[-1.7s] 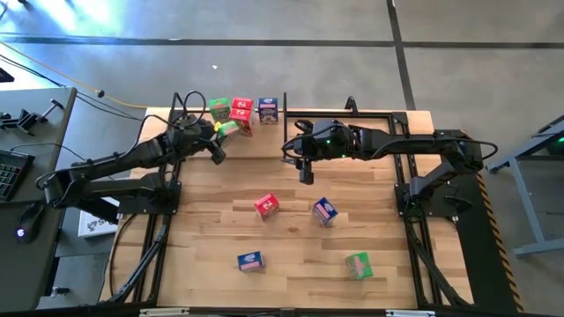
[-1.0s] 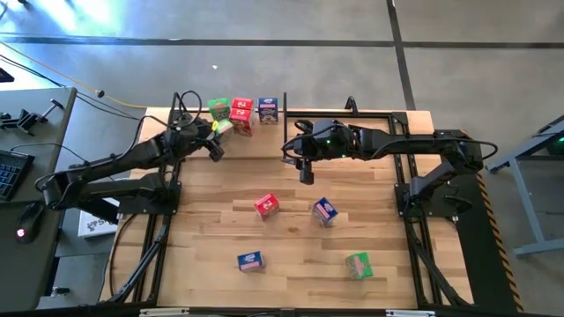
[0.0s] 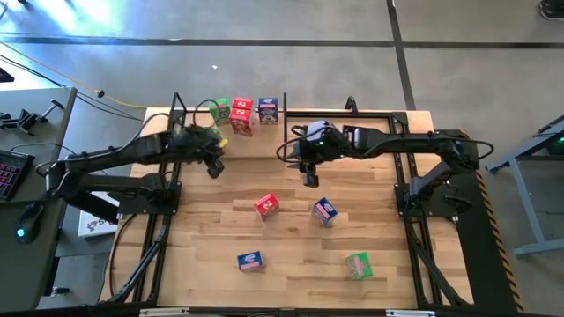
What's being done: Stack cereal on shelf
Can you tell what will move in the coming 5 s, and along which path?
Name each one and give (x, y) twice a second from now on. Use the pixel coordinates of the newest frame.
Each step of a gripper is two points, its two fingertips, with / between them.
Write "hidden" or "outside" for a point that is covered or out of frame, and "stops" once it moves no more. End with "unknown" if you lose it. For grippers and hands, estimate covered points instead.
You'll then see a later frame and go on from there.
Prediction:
green cereal box: (209, 135) (205, 135) (204, 135) (206, 134) (211, 130) (213, 129) (215, 126) (216, 124) (217, 122) stops
robot's left gripper: (223, 150)/(224, 152) (210, 145)/(211, 146) (206, 142)/(207, 142) (208, 151)/(209, 152) (201, 149)/(202, 150) (208, 145)/(209, 146) (215, 139)/(216, 140) (212, 142)/(213, 143) (212, 136)/(213, 137) (217, 133)/(218, 134) (219, 128)/(220, 128)
robot's right gripper: (287, 167)/(287, 160) (277, 174)/(277, 174) (273, 179)/(273, 179) (268, 178)/(268, 178) (258, 174)/(258, 174) (267, 168)/(267, 168) (275, 164)/(275, 164) stops

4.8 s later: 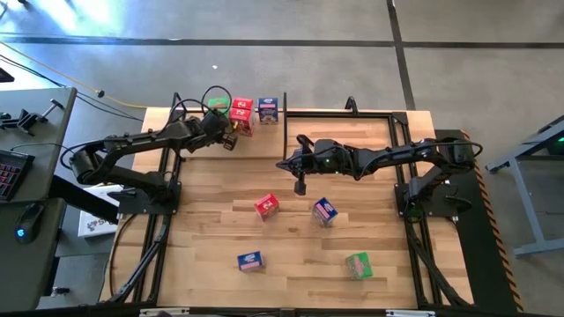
blue cereal box: (324, 212) (324, 212) (324, 212) (324, 212) (324, 212) (324, 212) (323, 212) (322, 212) (307, 198) (271, 164) (260, 147)
robot's left gripper: (219, 129)/(220, 130) (219, 128)/(220, 128) (231, 132)/(232, 133) (242, 145)/(243, 146) (242, 146)/(243, 147) (242, 147)/(242, 148) stops
robot's right gripper: (276, 166)/(276, 166) (276, 166)/(276, 166) (287, 169)/(287, 168) (321, 206)/(329, 194) (320, 216)/(331, 202) (317, 211)/(325, 201) (316, 211)/(324, 200) (318, 213)/(325, 203) (307, 207)/(312, 201) (275, 166)/(277, 158) (264, 151)/(265, 143)

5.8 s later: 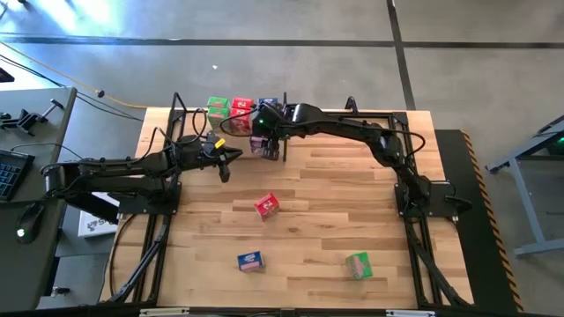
blue cereal box: (260, 145) (260, 144) (260, 144) (260, 140) (260, 136) (260, 135) (262, 133) (264, 132) (265, 129) stops
robot's left gripper: (242, 151)/(243, 152) (249, 159)/(249, 160) (255, 160)/(255, 160) (264, 153)/(264, 153) (261, 146)/(261, 146) (251, 142)/(251, 142) (257, 145)/(257, 145) (261, 142)/(261, 142) (262, 138)/(262, 138) (265, 135)/(265, 135) (269, 140)/(269, 140)
robot's right gripper: (263, 142)/(266, 129) (273, 139)/(274, 135) (261, 154)/(261, 154) (280, 154)/(280, 154) stops

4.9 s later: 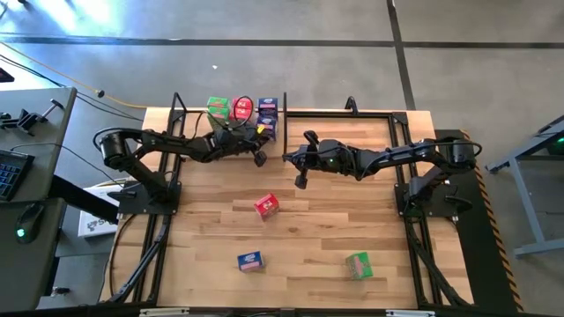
robot's left gripper: (270, 139)/(270, 139) (267, 133)/(267, 133) (269, 136)/(269, 136) (271, 139)/(271, 139) (267, 133)/(267, 133) (261, 138)/(261, 138) (259, 130)/(259, 130) (264, 134)/(264, 134) (268, 130)/(268, 130) (269, 127)/(269, 127) (270, 140)/(270, 141)
robot's right gripper: (282, 157)/(282, 157) (282, 157)/(282, 157) (282, 157)/(282, 157) (283, 158)/(283, 158) (283, 158)/(283, 158) (283, 158)/(283, 158) (283, 158)/(283, 158) (283, 158)/(283, 158) (283, 158)/(283, 158) (283, 158)/(283, 158) (289, 168)/(291, 162)

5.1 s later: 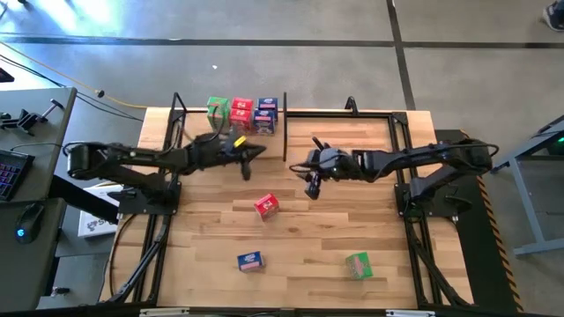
green cereal box: (359, 266) (359, 266) (359, 266) hidden (359, 266) (359, 266) (353, 259) (340, 243) (316, 222) (289, 199) (263, 177)
robot's left gripper: (267, 147)/(267, 147) (255, 158)/(255, 158) (255, 158)/(255, 158) (255, 159)/(255, 159) (255, 160)/(255, 160) (255, 160)/(255, 160) (255, 160)/(255, 160) (255, 160)/(255, 160) (252, 158)/(252, 158) stops
robot's right gripper: (296, 175)/(298, 167) (334, 221)/(346, 211) (353, 253)/(373, 250) (351, 279)/(370, 276) (358, 263)/(378, 260) (352, 271)/(372, 269) (352, 274)/(366, 270) (344, 260)/(354, 256) (318, 201)/(324, 193) (285, 175)/(287, 165) (274, 182)/(273, 171)

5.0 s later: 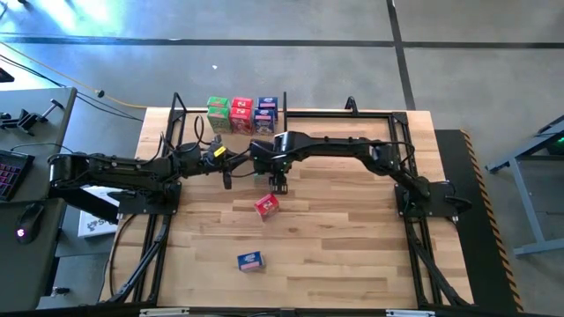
green cereal box: (263, 177) (263, 177) (263, 177) (263, 177) (263, 177) (258, 175) (251, 171) (242, 165) (227, 142) (219, 129) (219, 130)
robot's left gripper: (249, 157)/(249, 157) (249, 157)/(249, 157) (250, 157)/(250, 157) (248, 162)/(248, 169) (262, 162)/(262, 177) (263, 165)/(262, 179) (263, 168)/(262, 177) (238, 159)/(236, 166) (218, 132)/(218, 140) (215, 129)/(214, 138) (213, 127)/(213, 138)
robot's right gripper: (274, 182)/(273, 171) (273, 180)/(273, 166) (275, 180)/(275, 179) (287, 161)/(287, 160) (288, 163)/(289, 163) (288, 164)/(288, 164) stops

